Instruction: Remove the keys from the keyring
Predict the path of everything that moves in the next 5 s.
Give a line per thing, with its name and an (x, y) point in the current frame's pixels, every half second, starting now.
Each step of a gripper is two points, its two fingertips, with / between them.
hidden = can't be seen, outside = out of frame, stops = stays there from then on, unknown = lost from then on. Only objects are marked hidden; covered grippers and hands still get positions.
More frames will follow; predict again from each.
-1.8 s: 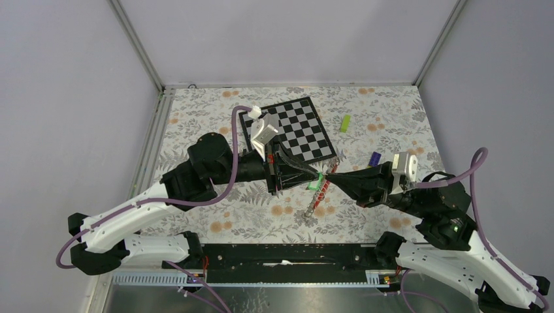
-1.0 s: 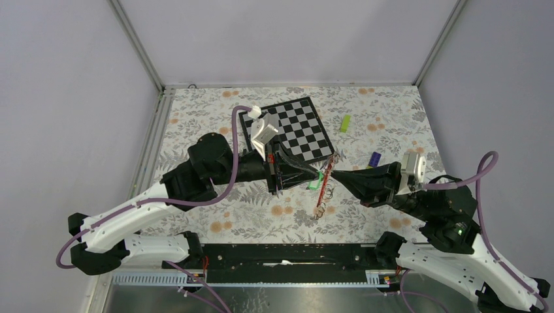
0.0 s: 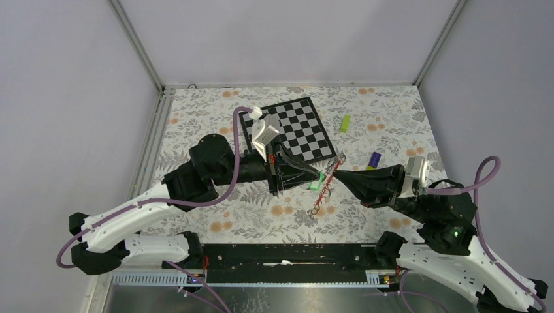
key with green tag: (317, 181) (317, 180) (317, 180) (318, 180) (318, 181) (318, 182) (320, 184) (321, 186) (325, 188) (326, 191) (325, 193)
metal keyring holder with red handle: (327, 185) (328, 183) (330, 184) (330, 184) (328, 184) (327, 184) (332, 186) (333, 189) (336, 190) (334, 198) (330, 200)
robot's left gripper: (320, 175)/(320, 175) (321, 174)/(321, 174) (321, 174)/(321, 174) (321, 174)/(321, 174) (321, 175)/(321, 175) (322, 175)/(322, 175) (324, 177)/(324, 177) (324, 179)/(324, 179) (329, 181)/(329, 181) (332, 186)/(332, 186) (329, 188)/(329, 188)
robot's right gripper: (333, 169)/(333, 169) (333, 167)/(333, 167) (334, 169)/(334, 169) (334, 169)/(334, 169) (331, 172)/(331, 172) (332, 173)/(332, 173) (336, 176)/(336, 176) (338, 180)/(338, 180) (341, 181)/(341, 181) (343, 185)/(343, 185) (345, 190)/(347, 183)

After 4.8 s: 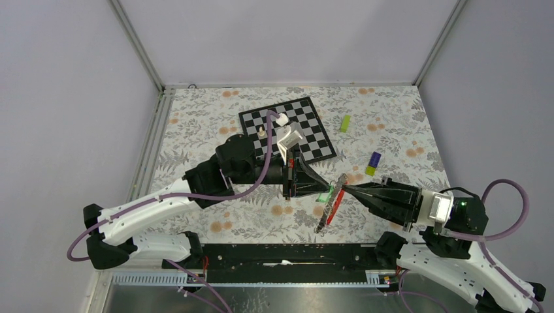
metal keyring holder with red handle: (332, 202) (329, 199) (327, 200) (327, 199) (327, 199) (326, 198) (327, 195) (328, 191) stops
robot's right gripper: (342, 185)/(342, 185) (339, 195)/(340, 187) (333, 198)/(334, 189) (331, 192)/(333, 183) (330, 189)/(332, 182) (327, 189)/(329, 184) (328, 185)/(328, 185) (331, 186)/(331, 186) (334, 186)/(334, 186) (338, 187)/(338, 187) (339, 187)/(339, 187)

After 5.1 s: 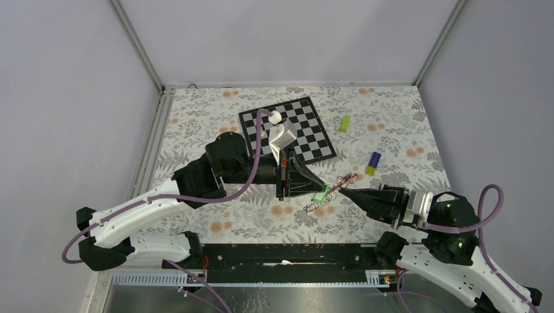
robot's right gripper: (338, 188)/(338, 188) (337, 194)/(337, 194) (336, 197)/(336, 197) (339, 196)/(339, 196) (348, 203)/(351, 192) (338, 195)/(340, 188) (333, 191)/(336, 183) (331, 190)/(333, 183) (331, 185)/(331, 184) (333, 185)/(333, 185) (336, 187)/(336, 187)

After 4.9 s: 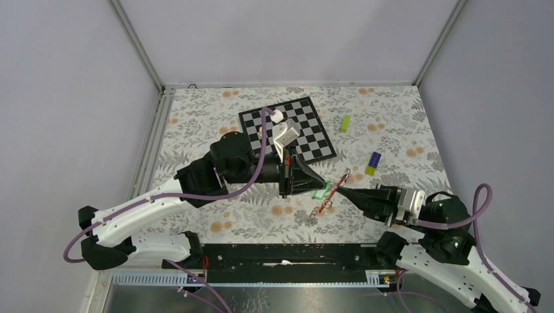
metal keyring holder with red handle: (332, 193) (334, 196) (333, 197) (332, 192) (329, 190) (328, 191) (327, 192) (329, 192) (332, 191) (337, 189) (343, 184)
robot's left gripper: (327, 183)/(327, 183) (327, 182)/(327, 182) (326, 179)/(326, 179) (325, 178)/(325, 178) (325, 178)/(325, 178) (325, 178)/(325, 178) (324, 177)/(324, 177) (324, 177)/(324, 177) (323, 175)/(323, 175) (323, 175)/(323, 175) (319, 172)/(319, 172)
robot's right gripper: (335, 187)/(335, 187) (339, 187)/(339, 187) (342, 192)/(345, 184) (337, 190)/(339, 181) (331, 187)/(333, 179) (330, 184)/(333, 177) (330, 181)/(330, 180) (335, 181)/(335, 181) (340, 182)/(340, 182) (343, 181)/(343, 181) (348, 173)/(348, 173)

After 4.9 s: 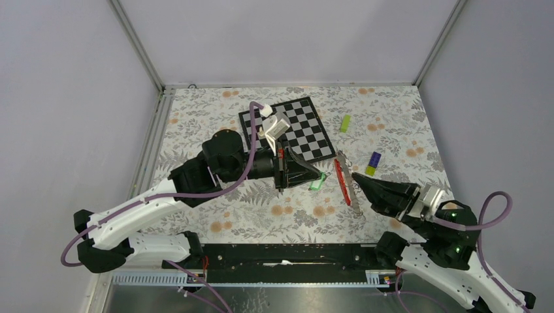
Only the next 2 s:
key with green tag: (319, 181) (293, 198) (273, 209) stops
metal keyring holder with red handle: (346, 182) (329, 194) (313, 203) stops
robot's left gripper: (322, 174)/(322, 174) (295, 190)/(295, 190) (270, 202)/(271, 202) (252, 199)/(275, 200) (236, 185)/(260, 182)
robot's right gripper: (351, 172)/(351, 172) (333, 186)/(333, 186) (326, 206)/(326, 206) (314, 205)/(326, 202) (315, 196)/(337, 197)

